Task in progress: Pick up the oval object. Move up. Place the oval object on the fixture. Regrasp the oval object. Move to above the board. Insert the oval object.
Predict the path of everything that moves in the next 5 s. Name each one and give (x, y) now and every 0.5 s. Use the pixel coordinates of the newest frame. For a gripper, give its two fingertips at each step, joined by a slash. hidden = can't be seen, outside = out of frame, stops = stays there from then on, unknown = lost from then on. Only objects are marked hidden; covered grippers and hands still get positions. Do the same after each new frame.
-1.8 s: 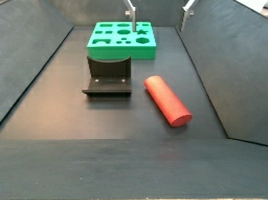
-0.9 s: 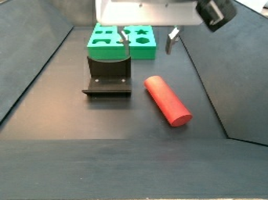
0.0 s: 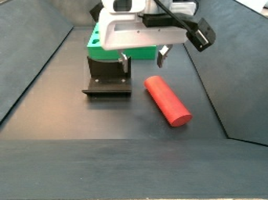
red oval peg: (167, 101) (167, 101) (167, 101) (168, 101) (168, 99) (169, 97) (170, 88) (172, 78) (174, 66) (178, 52) (175, 37)
gripper: (128, 70)/(157, 66) (131, 79)/(160, 74) (137, 85)/(164, 79) (142, 91)/(168, 85) (149, 88)/(161, 85) (149, 87)/(161, 84) (150, 80)/(162, 78) (151, 70)/(163, 67) (151, 59)/(164, 57) (152, 46)/(166, 44) (154, 30)/(169, 29)

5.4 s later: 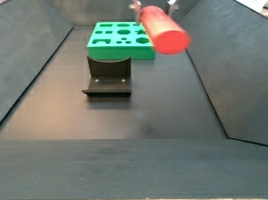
red oval peg: (163, 29) (137, 28) (115, 27) (112, 28) (109, 29) (109, 30) (111, 44) (111, 58) (111, 63) stops
gripper: (143, 24)/(160, 24) (124, 20)/(142, 21) (110, 18)/(128, 20) (101, 16)/(117, 18) (101, 14)/(117, 15) (102, 12)/(117, 12) (103, 20)/(118, 20) (105, 44)/(118, 44) (105, 46)/(117, 46) (96, 45)/(125, 45) (91, 22)/(123, 23)

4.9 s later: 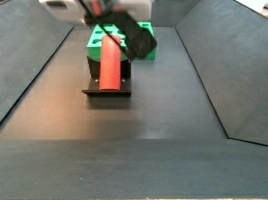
gripper: (92, 27)/(123, 28) (92, 9)/(125, 9) (107, 10)/(140, 10) (125, 14)/(157, 16) (139, 37)/(166, 42) (141, 39)/(162, 46) (143, 41)/(158, 47) (146, 43)/(152, 46) (146, 43)/(149, 45) (139, 43)/(140, 44) (132, 43)/(132, 45)

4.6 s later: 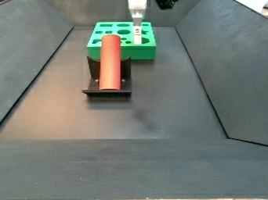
gripper: (138, 43)/(138, 44) (131, 43)/(130, 45) (125, 44)/(124, 45) (121, 44)/(119, 45) (118, 44)/(115, 45) (116, 44)/(112, 45) (114, 44)/(110, 45) stops

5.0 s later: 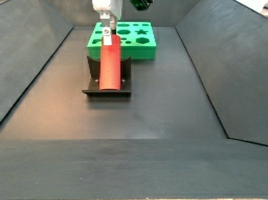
red oval peg: (111, 63) (115, 53) (120, 39) (125, 20) (127, 8) hidden hidden hidden hidden hidden hidden
gripper: (113, 44)/(109, 45) (112, 43)/(110, 43) (122, 25)/(119, 23) (126, 5)/outside outside outside outside outside outside outside outside

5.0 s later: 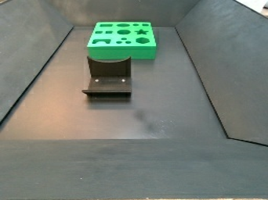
red oval peg: hidden hidden hidden hidden (138, 0) (134, 0) (132, 4) (130, 9) (128, 8) (127, 8) (126, 8)

